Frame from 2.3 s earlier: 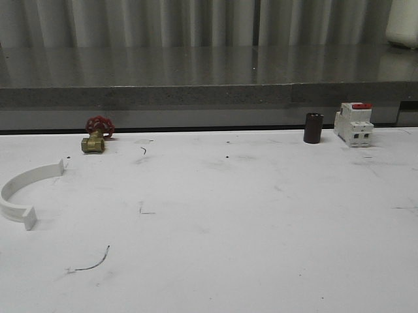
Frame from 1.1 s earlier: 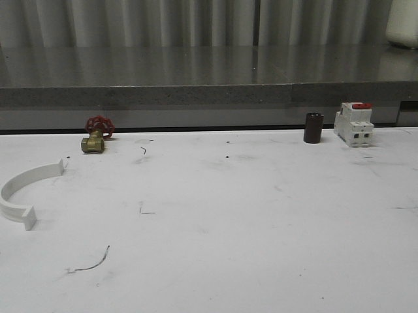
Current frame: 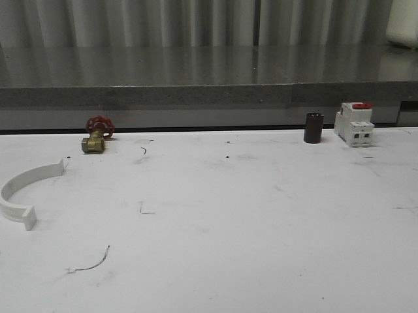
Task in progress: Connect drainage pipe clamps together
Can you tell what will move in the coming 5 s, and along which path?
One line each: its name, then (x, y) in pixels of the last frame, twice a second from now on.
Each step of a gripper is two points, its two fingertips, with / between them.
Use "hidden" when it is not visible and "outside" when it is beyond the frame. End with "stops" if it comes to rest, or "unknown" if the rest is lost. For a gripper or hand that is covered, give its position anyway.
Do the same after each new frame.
white half-ring pipe clamp: (28, 194) (28, 194) (28, 194) (28, 194) (28, 194) (27, 195) (53, 182) (106, 152) (142, 142) (149, 165) (156, 189)
robot's left gripper: outside outside outside outside outside/(15, 196) outside/(12, 208) outside/(8, 207) (35, 155)/(47, 155) (132, 160)/(144, 160) (134, 191)/(147, 190) (129, 203)/(146, 202)

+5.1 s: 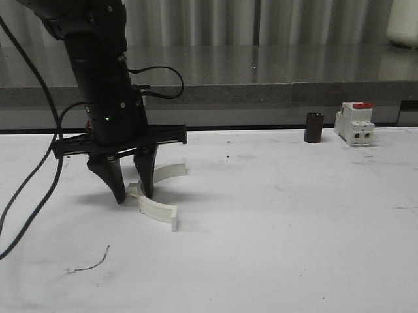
robot's left gripper: (125, 205)/(148, 203) (118, 146)/(150, 146) (63, 46)/(70, 46) outside outside stops

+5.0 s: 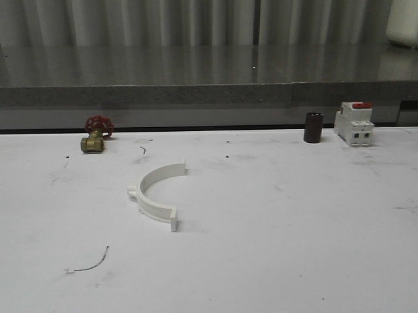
white half-ring pipe clamp: hidden hidden hidden hidden (383, 80) (260, 149) (220, 169) (211, 183) (210, 193) stops
robot's right gripper: outside outside outside outside (408, 87)/outside (276, 150)/(292, 150) (229, 175)/(244, 175) (224, 193)/(239, 194) (221, 195)/(236, 196) (221, 195)/(236, 196) (218, 194)/(236, 196)

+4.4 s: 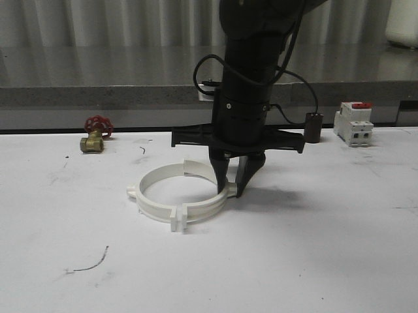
robot's right gripper: (221, 195)/(236, 196) (218, 194)/(236, 196) (207, 190)/(239, 195) (238, 138)/(245, 139) (401, 110)/(401, 110) outside outside stops

